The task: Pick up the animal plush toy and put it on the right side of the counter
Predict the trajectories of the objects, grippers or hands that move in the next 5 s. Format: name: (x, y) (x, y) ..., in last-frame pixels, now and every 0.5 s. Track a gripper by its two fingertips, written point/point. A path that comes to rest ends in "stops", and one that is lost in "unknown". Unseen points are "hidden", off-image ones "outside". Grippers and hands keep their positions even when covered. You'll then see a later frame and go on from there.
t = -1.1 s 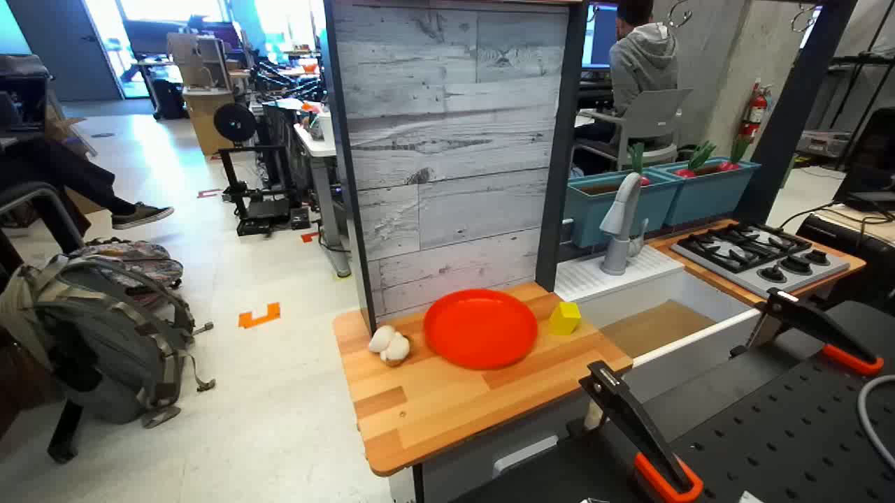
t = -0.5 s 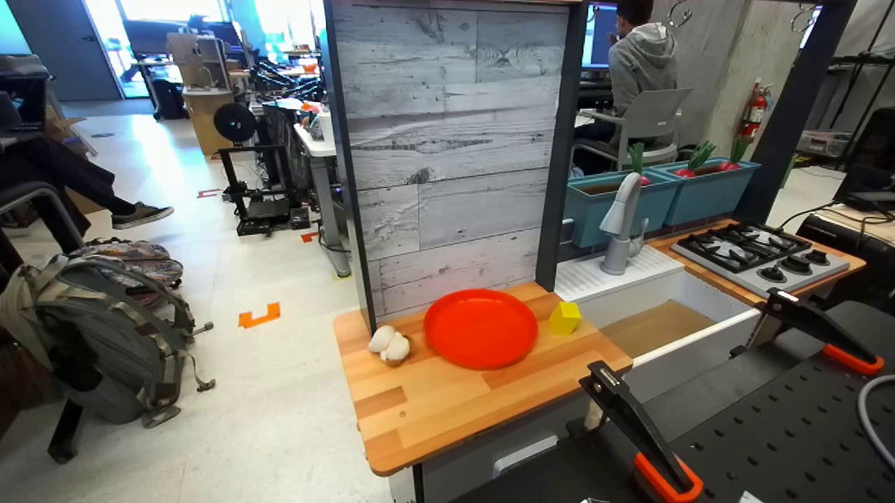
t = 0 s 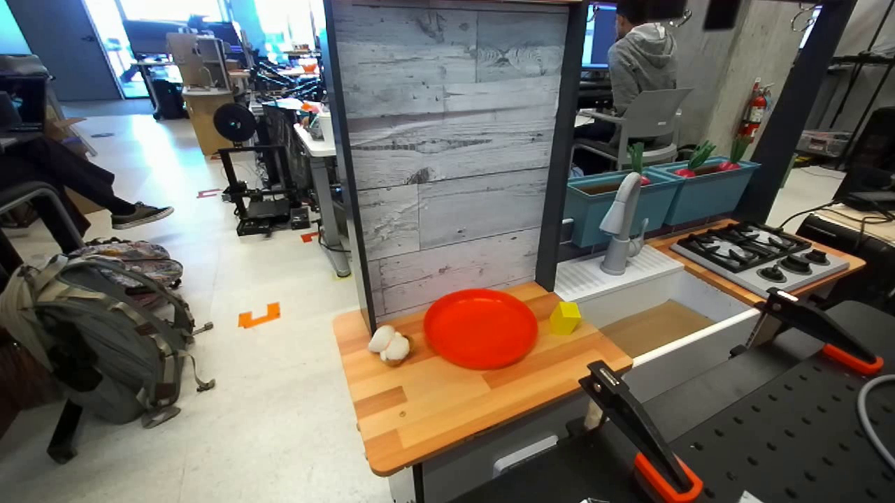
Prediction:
white animal plush toy: (390, 345) (390, 345) (390, 345) (390, 345) (390, 345) (390, 345) (390, 345) (391, 346) (443, 334) (507, 319) (571, 303)
gripper: (721, 27)/(673, 19) (575, 194)/(526, 210) (572, 194)/(523, 210) (531, 226)/(480, 252) (471, 296)/(422, 331) (425, 317)/(379, 353) (406, 323)/(370, 348) (390, 339)/(378, 347) (388, 338)/(381, 343) (468, 304)/(460, 309) (556, 302)/(548, 305)

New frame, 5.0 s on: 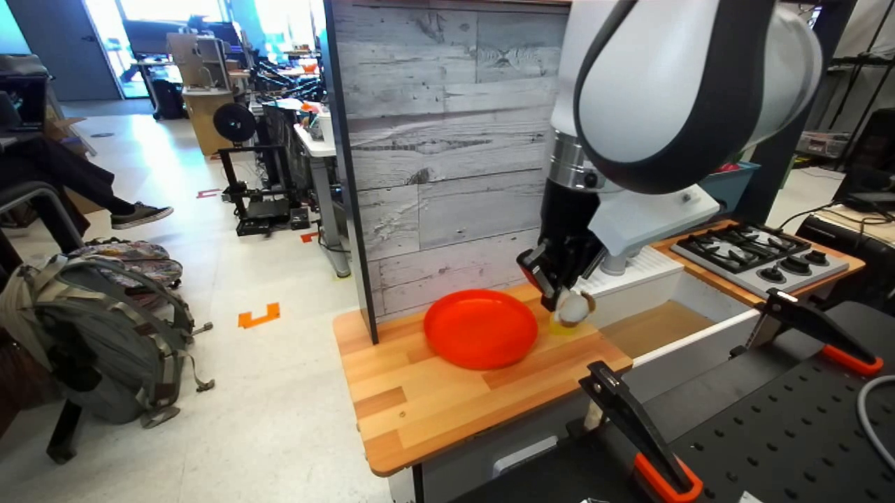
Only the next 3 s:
white animal plush toy: (571, 303) (584, 322) (587, 336) (576, 343) (565, 349) stops
gripper: (556, 302)/(548, 305) (582, 324)/(575, 326) (572, 337)/(566, 339) (564, 343)/(556, 346) (569, 339)/(537, 351) (544, 332)/(499, 356) (529, 302)/(481, 333)

